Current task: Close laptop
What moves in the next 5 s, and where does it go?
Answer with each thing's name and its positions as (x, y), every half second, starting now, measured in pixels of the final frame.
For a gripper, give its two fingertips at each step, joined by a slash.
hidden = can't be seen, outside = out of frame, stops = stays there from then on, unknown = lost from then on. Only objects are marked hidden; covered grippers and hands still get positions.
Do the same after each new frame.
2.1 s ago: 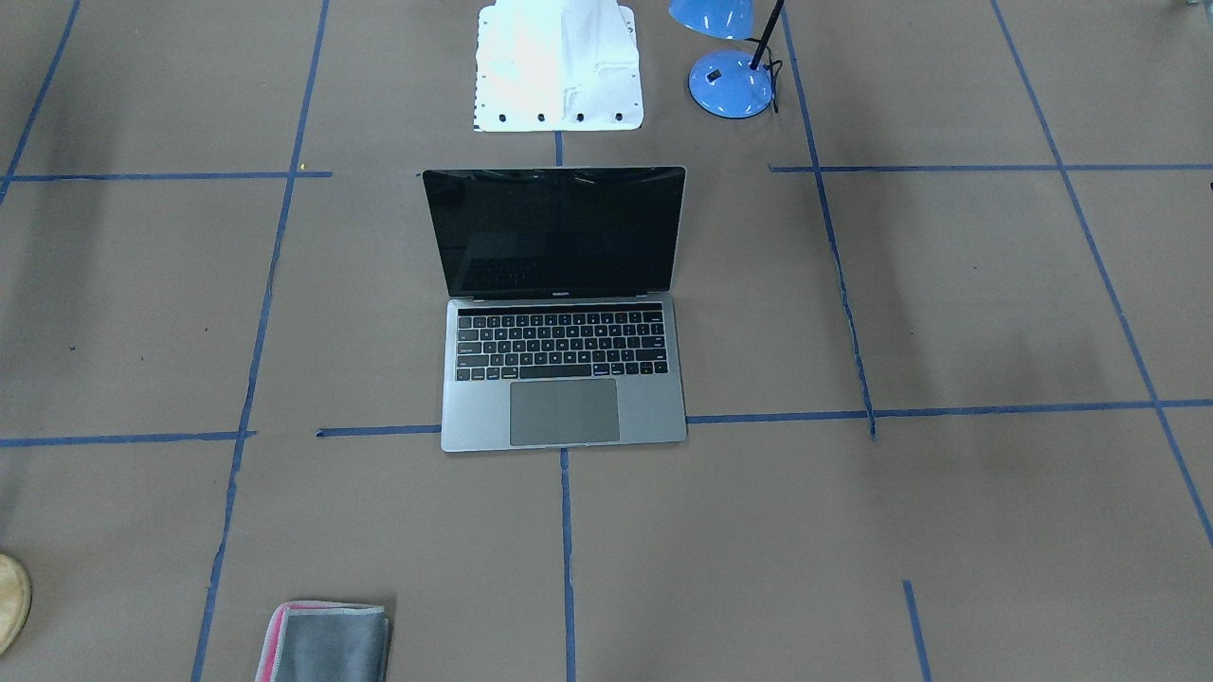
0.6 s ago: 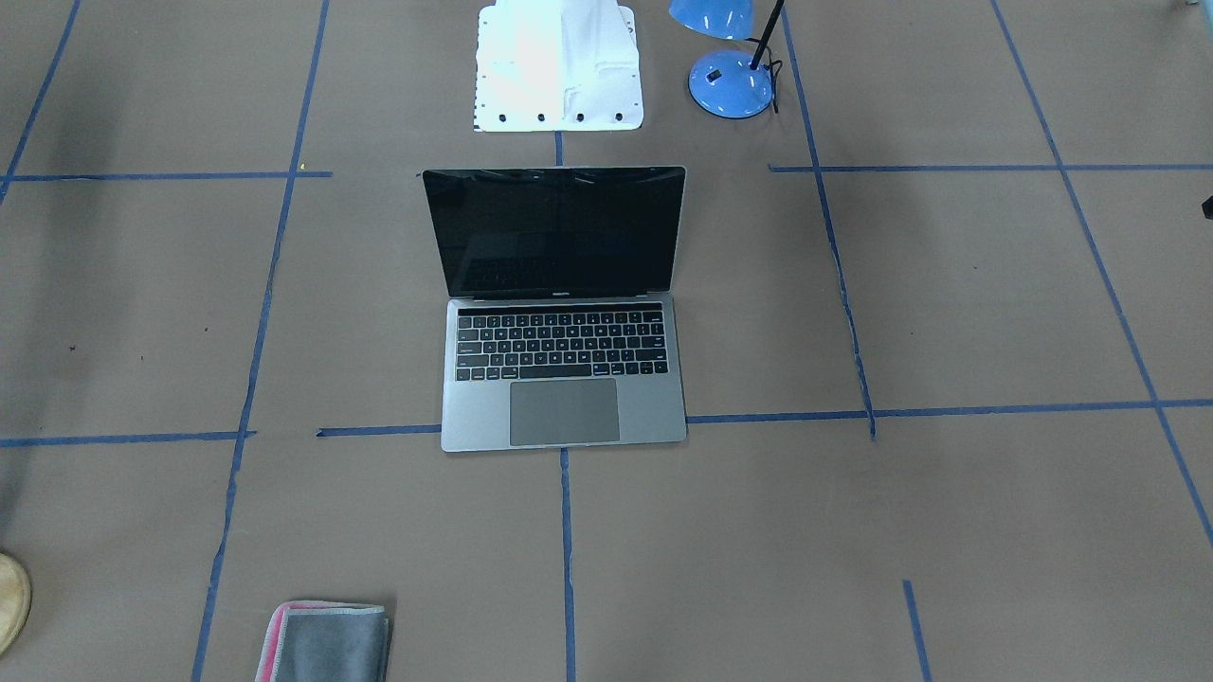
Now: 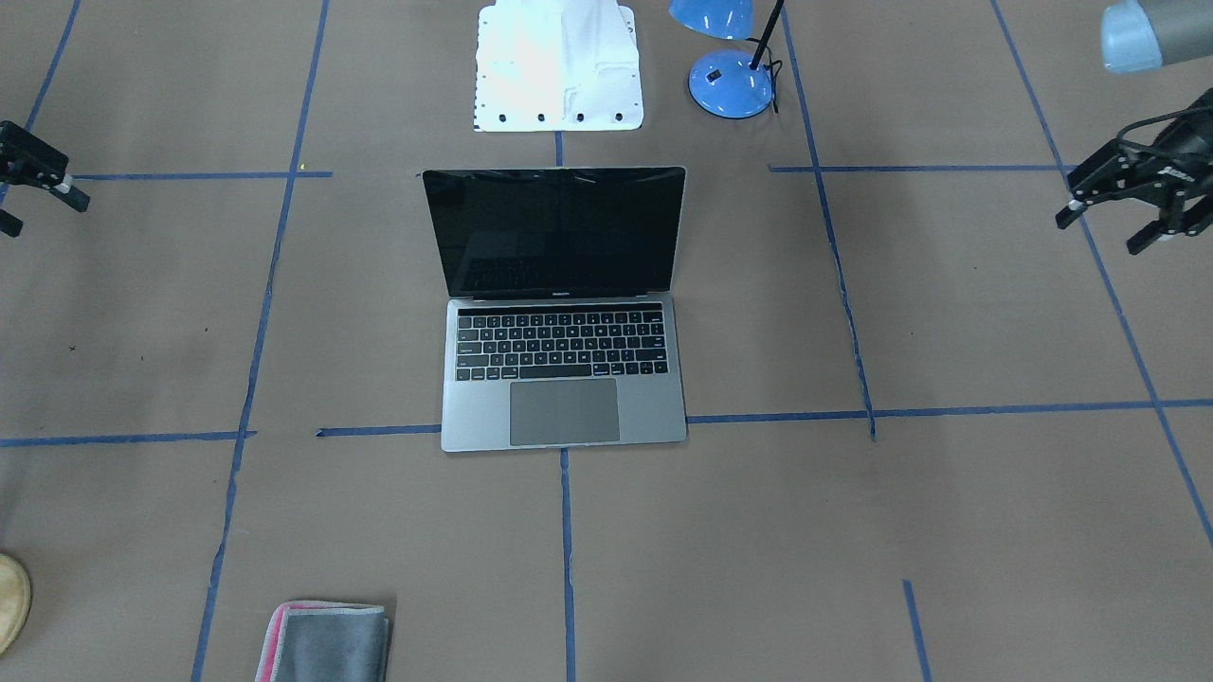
robot's left gripper: (1129, 248)/(1061, 225) (973, 226)/(921, 198) (860, 198)/(811, 171) (761, 183)/(712, 156) (684, 179)/(653, 165) (655, 168)/(654, 168) (654, 164)/(653, 164) (657, 170)/(656, 170) (665, 182)/(665, 182) (663, 195)/(663, 195) (662, 222)/(662, 222)
robot's right gripper: (84, 209)/(23, 233) (207, 172)/(159, 202) (321, 134)/(276, 165) (385, 120)/(344, 150) (447, 131)/(424, 146) (460, 142)/(460, 142) (463, 151)/(463, 151) (465, 164)/(465, 164) (458, 180)/(458, 180) (458, 202)/(458, 202) (451, 221)/(451, 221)

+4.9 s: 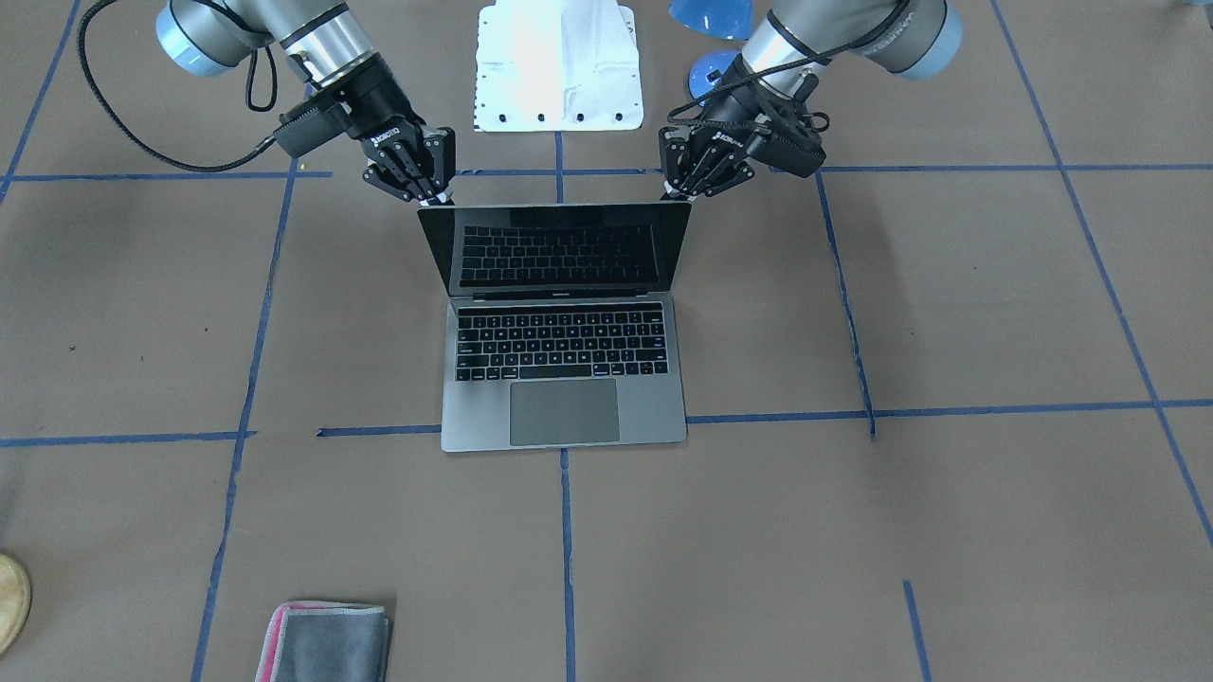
grey laptop: (559, 324) (560, 343) (563, 366) stops
robot's left gripper: (663, 216)/(662, 216) (665, 244)/(664, 244) (672, 268)/(671, 268) (670, 301)/(670, 301) (670, 343)/(669, 343) (665, 378)/(664, 379) (665, 392)/(663, 392) (701, 354)/(664, 360) (796, 260)/(727, 262) (971, 235)/(895, 229) (1199, 238)/(1116, 225)
robot's right gripper: (454, 218)/(454, 218) (457, 239)/(457, 239) (464, 280)/(464, 280) (468, 324)/(468, 324) (469, 346)/(469, 346) (469, 367)/(469, 367) (476, 369)/(467, 368) (473, 348)/(414, 344) (385, 303)/(312, 306) (208, 281)/(124, 295) outside

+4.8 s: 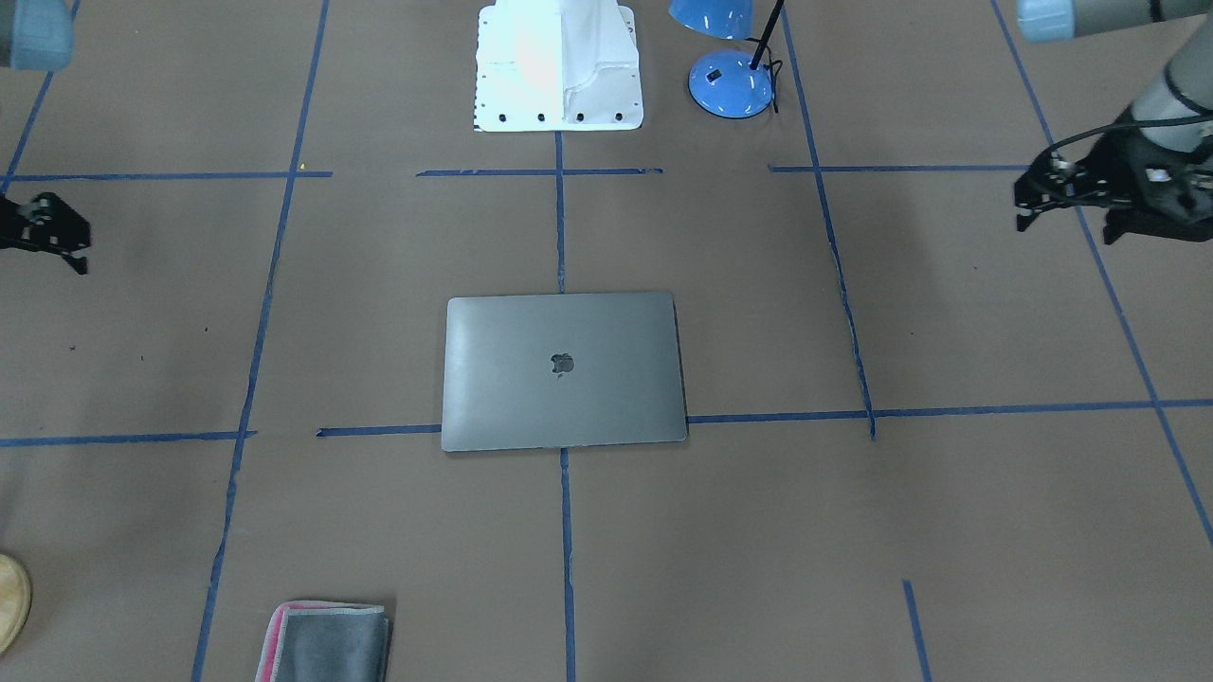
robot's left gripper: (1100, 237)/(1020, 226) outside/(1189, 211) outside/(1205, 188) outside/(1201, 178) outside/(1201, 174) outside stops
robot's right gripper: (80, 269)/outside outside outside stops

